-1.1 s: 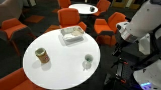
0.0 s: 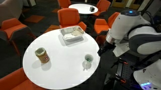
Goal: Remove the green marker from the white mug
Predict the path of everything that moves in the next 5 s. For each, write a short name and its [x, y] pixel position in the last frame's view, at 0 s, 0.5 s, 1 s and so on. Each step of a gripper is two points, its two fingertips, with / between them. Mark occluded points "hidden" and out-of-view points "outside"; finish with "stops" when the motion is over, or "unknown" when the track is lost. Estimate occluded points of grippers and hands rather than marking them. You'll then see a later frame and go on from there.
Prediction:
green marker: [88, 61] [88, 61] [88, 61] [88, 61] [88, 61] [88, 61] [88, 61] [88, 61] [88, 54] [89, 48] hidden
gripper: [107, 51]/[100, 55] [99, 55]/[90, 56] [92, 58]/[87, 57] [91, 59]/[85, 58] [90, 60]/[85, 59] [90, 60]/[85, 59] [90, 61]/[87, 61] [88, 61]/[87, 61] [89, 55]/[88, 55] [89, 47]/[88, 47] [83, 50]/[82, 50]

